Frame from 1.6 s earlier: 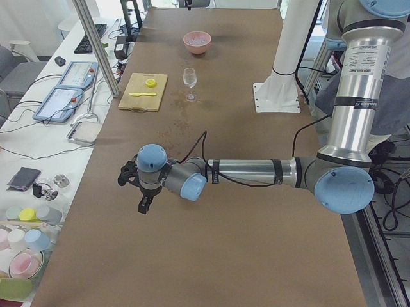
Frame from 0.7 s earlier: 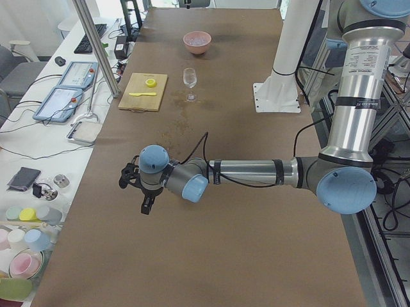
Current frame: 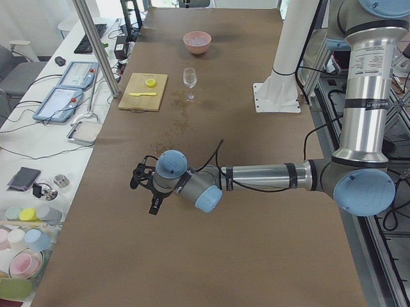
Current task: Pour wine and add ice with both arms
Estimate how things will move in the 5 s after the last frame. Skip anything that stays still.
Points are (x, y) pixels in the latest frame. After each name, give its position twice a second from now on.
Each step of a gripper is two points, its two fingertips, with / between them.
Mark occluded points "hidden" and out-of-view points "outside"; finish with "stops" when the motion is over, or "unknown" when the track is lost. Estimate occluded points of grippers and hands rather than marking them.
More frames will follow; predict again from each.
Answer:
robot's left gripper: (154, 209)/(161, 188) (154, 205)/(163, 185) (157, 202)/(166, 181) (158, 190)/(168, 170) (157, 184)/(166, 165) (162, 194)/(170, 175) (163, 194)/(171, 174) (160, 192)/(169, 172) (158, 188)/(167, 170) (161, 191)/(171, 174) (165, 191)/(175, 175)

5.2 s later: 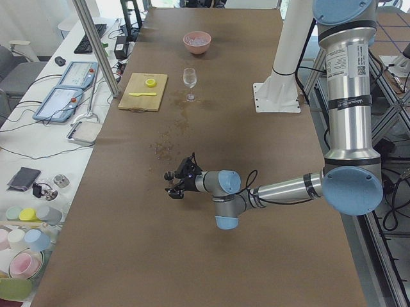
small steel jigger cup: (171, 182) (171, 182) (171, 182) (171, 180) (171, 179) (170, 174) (169, 145) (167, 116) (172, 88) (177, 80) (182, 75)
robot's left gripper: (167, 190)/(176, 174) (168, 188)/(177, 173) (165, 188)/(173, 174) (165, 186)/(173, 173) (167, 185)/(171, 177) (167, 179)/(169, 176) (165, 159)/(167, 155) (164, 117)/(166, 115) (168, 92)/(170, 90) (177, 78)/(179, 78) (181, 77)/(183, 77)

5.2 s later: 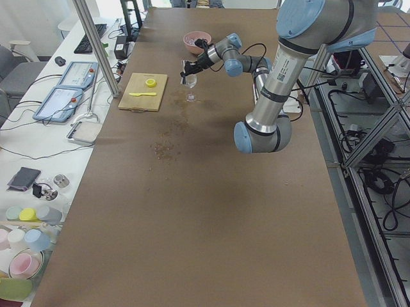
small steel jigger cup: (184, 72) (184, 73) (184, 73) (185, 72) (186, 71) (186, 69) (186, 68) (184, 70) (174, 96) (165, 121) (161, 153)
robot's left gripper: (181, 77)/(183, 77) (180, 77)/(183, 79) (181, 77)/(183, 78) (182, 75)/(184, 77) (183, 73)/(185, 76) (183, 73)/(186, 75) (183, 68)/(186, 71) (181, 72)/(183, 74) (169, 97)/(171, 97) (157, 138)/(159, 135) (154, 169)/(156, 166)

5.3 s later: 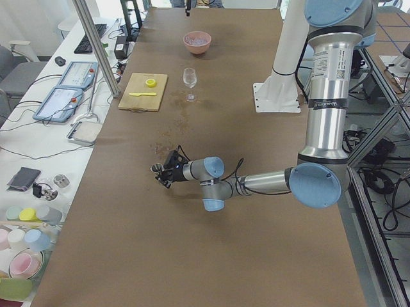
small steel jigger cup: (159, 175) (160, 179) (161, 183) stops
robot's left gripper: (157, 178)/(159, 175) (158, 183)/(160, 180) (158, 186)/(161, 178) (158, 189)/(166, 174) (156, 188)/(163, 171) (154, 176)/(158, 157) stops
robot's right gripper: (188, 18)/(187, 15) (188, 21)/(187, 17) (188, 21)/(187, 17) (188, 22)/(187, 18) (189, 24)/(188, 20) (194, 33)/(193, 28) (200, 45)/(199, 40) (200, 48)/(199, 43) (199, 47)/(199, 44) (196, 44)/(196, 42) (194, 40)/(194, 39)

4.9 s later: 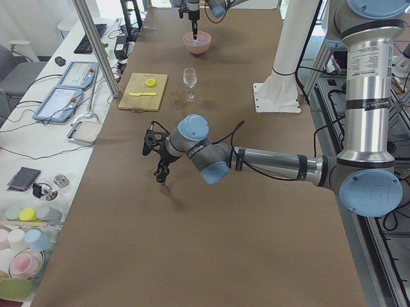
clear ice cube: (195, 39) (193, 48) (191, 57) (190, 60) (189, 62) (189, 70) (190, 82) stops
robot's left gripper: (156, 175)/(159, 154) (156, 176)/(159, 155) (157, 178)/(161, 158) (158, 179)/(161, 158) (158, 179)/(161, 158) (159, 179)/(162, 159) (159, 180)/(162, 159) (159, 177)/(163, 157) (159, 182)/(165, 162) (158, 202)/(167, 182) (188, 229)/(193, 205)
robot's right gripper: (194, 41)/(194, 40) (192, 43)/(192, 42) (189, 57)/(191, 56) (188, 62)/(189, 61) (187, 63)/(188, 62) (185, 63)/(189, 60) (185, 59)/(189, 55) (187, 32)/(188, 28) (191, 10)/(189, 5) (193, 3)/outside (193, 2)/outside

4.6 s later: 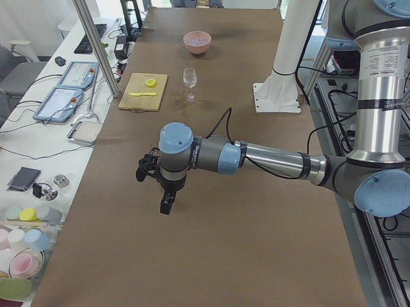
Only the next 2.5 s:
robot's left gripper: (166, 211)/(175, 189) (190, 231)/(194, 207) (190, 233)/(194, 209) (192, 228)/(196, 204) (188, 221)/(193, 198) (187, 222)/(193, 198)

